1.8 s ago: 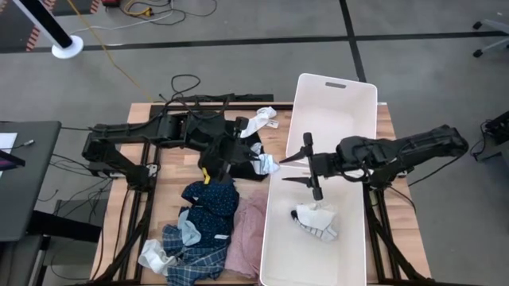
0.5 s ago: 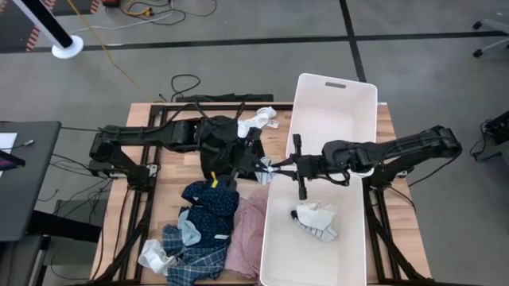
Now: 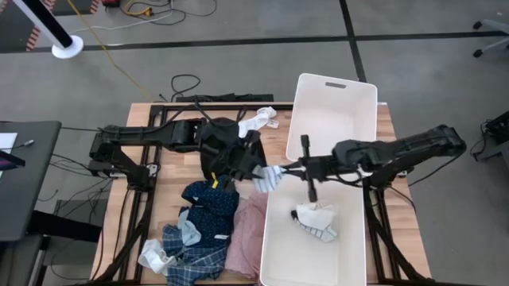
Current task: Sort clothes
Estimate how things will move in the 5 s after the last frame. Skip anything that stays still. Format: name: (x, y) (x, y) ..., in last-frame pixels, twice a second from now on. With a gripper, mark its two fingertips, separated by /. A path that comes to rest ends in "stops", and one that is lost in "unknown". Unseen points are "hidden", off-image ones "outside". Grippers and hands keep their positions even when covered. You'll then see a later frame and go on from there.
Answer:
blue striped sock: (268, 178) (284, 195) (300, 213) (304, 220) (300, 220) (296, 220) stops
robot's left gripper: (267, 170)/(262, 179) (261, 165)/(255, 177) (261, 154)/(256, 167) (259, 153)/(255, 165) (253, 159)/(248, 170) (242, 191)/(237, 201) (242, 218)/(233, 227) (244, 228)/(231, 236) (249, 239)/(235, 243) (255, 238)/(240, 245) (254, 237)/(248, 240)
robot's right gripper: (278, 172)/(278, 172) (313, 193)/(313, 193) (314, 210)/(314, 210) (306, 217)/(306, 217) (299, 217)/(299, 217) (298, 216)/(297, 213) (298, 218)/(295, 209) (296, 220)/(292, 205) stops

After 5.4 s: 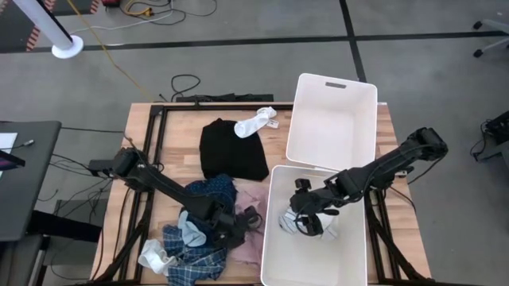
pink garment: (249, 224) (245, 218) (239, 204) (239, 191) (242, 186) (245, 183) (249, 181) (256, 178) (262, 176) (282, 160) (315, 118)
robot's left gripper: (248, 231)/(245, 232) (243, 222)/(241, 224) (236, 204)/(234, 208) (233, 190)/(233, 194) (239, 178)/(238, 182) (241, 175)/(240, 179) (249, 180)/(248, 185) (254, 176)/(253, 181) (257, 165)/(250, 185) (236, 144)/(234, 165) (221, 149)/(220, 168)
robot's right gripper: (294, 221)/(291, 206) (297, 225)/(291, 209) (299, 227)/(291, 209) (294, 216)/(289, 198) (283, 196)/(285, 178) (274, 184)/(276, 163) (268, 188)/(268, 160) (254, 197)/(252, 174) (253, 185)/(253, 182) (282, 162)/(282, 159) (318, 114)/(320, 111)

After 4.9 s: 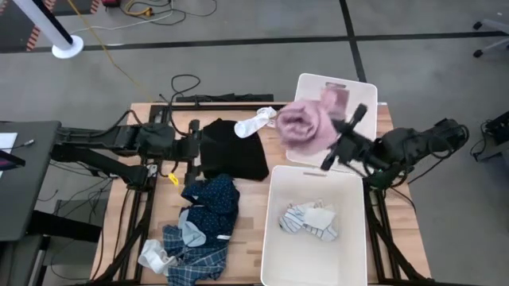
pink garment: (311, 122) (330, 102) (332, 122) (331, 139) (327, 148) (323, 154) (320, 158) stops
white sock with tag: (256, 122) (256, 122) (256, 122) (256, 122) (256, 122) (256, 122) (256, 122) (255, 123) (247, 125) (242, 133) (245, 133)
robot's left gripper: (223, 146)/(221, 166) (219, 154)/(218, 172) (230, 150)/(230, 167) (241, 142)/(241, 156) (245, 126)/(248, 139) (238, 122)/(243, 133) (240, 126)/(243, 132) (243, 124)/(243, 124) (241, 121)/(242, 121) (237, 132)/(237, 133) (240, 132)/(240, 135)
robot's right gripper: (312, 121)/(314, 118) (331, 104)/(333, 101) (327, 114)/(329, 112) (322, 138)/(323, 136) (316, 154)/(317, 151) (312, 163)/(314, 153) (312, 165)/(314, 153) (316, 160)/(319, 147) (314, 150)/(316, 136) (312, 153)/(313, 138) (312, 158)/(312, 143)

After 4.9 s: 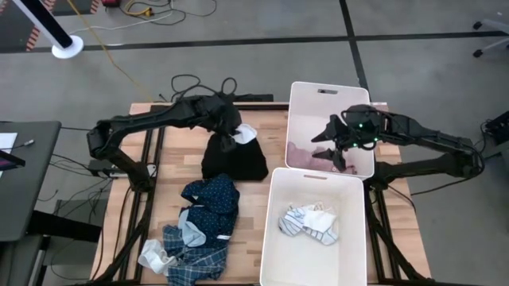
black garment: (234, 155) (234, 154) (235, 153) (239, 152) (234, 153) (228, 147) (234, 139) (249, 146) (253, 157) (250, 163) (259, 160)
white sock with tag: (243, 133) (250, 133) (256, 133) (263, 133) (261, 137) (259, 141) (260, 143) hidden hidden (260, 143) (260, 143)
robot's left gripper: (240, 131)/(240, 134) (239, 136)/(239, 137) (233, 147)/(233, 160) (231, 156)/(231, 172) (228, 162)/(228, 164) (222, 141)/(222, 143) (222, 136)/(222, 138) (239, 141)/(239, 143) (248, 155)/(248, 158) (250, 165)/(249, 168) (251, 159)/(249, 171)
robot's right gripper: (312, 157)/(312, 142) (312, 158)/(312, 143) (308, 160)/(308, 145) (304, 166)/(303, 151) (303, 166)/(302, 151) (299, 165)/(297, 149) (290, 169)/(285, 149) (271, 171)/(267, 150) (248, 162)/(245, 144) (245, 164)/(243, 145) (248, 159)/(248, 156)

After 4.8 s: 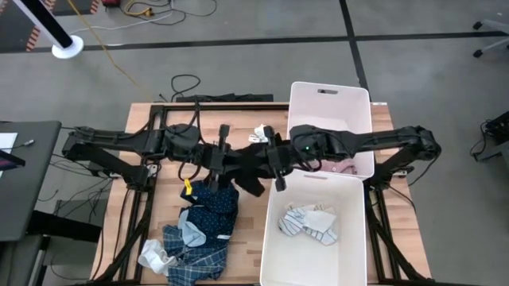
black garment: (249, 165) (275, 153) (301, 140) (322, 131) (322, 136) (322, 143) (322, 147) (322, 148) (324, 148) (317, 127) (317, 128)
navy dotted shirt: (209, 211) (209, 211) (209, 211) (209, 211) (209, 211) (209, 211) (209, 211) (212, 211) (216, 211) (213, 209) (218, 199)
robot's left gripper: (251, 166)/(250, 170) (241, 145)/(239, 167) (216, 143)/(214, 163) (209, 165)/(206, 183) (208, 179)/(205, 195) (210, 186)/(206, 202) (215, 193)/(210, 211) (223, 190)/(217, 208) (224, 197)/(221, 203) (225, 193)/(224, 195) (225, 180)/(224, 183)
robot's right gripper: (246, 158)/(245, 154) (268, 142)/(268, 138) (311, 115)/(312, 112) (324, 125)/(324, 123) (318, 133)/(319, 131) (313, 144)/(314, 142) (312, 152)/(313, 147) (309, 156)/(312, 144) (312, 148)/(315, 136) (317, 135)/(319, 120) (316, 144)/(315, 128)

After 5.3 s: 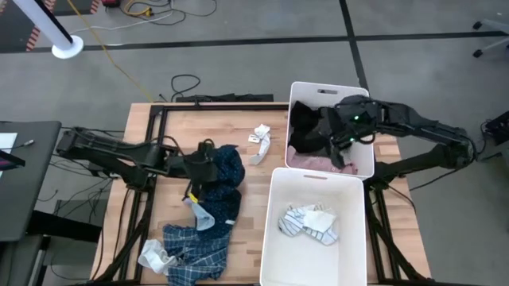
navy dotted shirt: (217, 190) (221, 179) (224, 171) (231, 174) (231, 169) (242, 167) (245, 168) (248, 162) (259, 154) (273, 148) (286, 143)
robot's left gripper: (222, 171)/(222, 174) (221, 164)/(221, 168) (220, 163)/(219, 167) (227, 165)/(227, 168) (234, 148)/(234, 152) (253, 154)/(253, 158) (256, 159)/(256, 163) (255, 161)/(254, 167) (254, 163)/(252, 170) (251, 147)/(250, 158) (254, 136)/(255, 150)
robot's right gripper: (307, 155)/(305, 139) (282, 174)/(277, 157) (256, 175)/(251, 158) (246, 183)/(238, 166) (245, 204)/(232, 187) (234, 190)/(225, 170) (228, 176)/(228, 175) (231, 162)/(231, 162) (252, 142)/(252, 141) (294, 106)/(294, 106) (318, 88)/(318, 88)

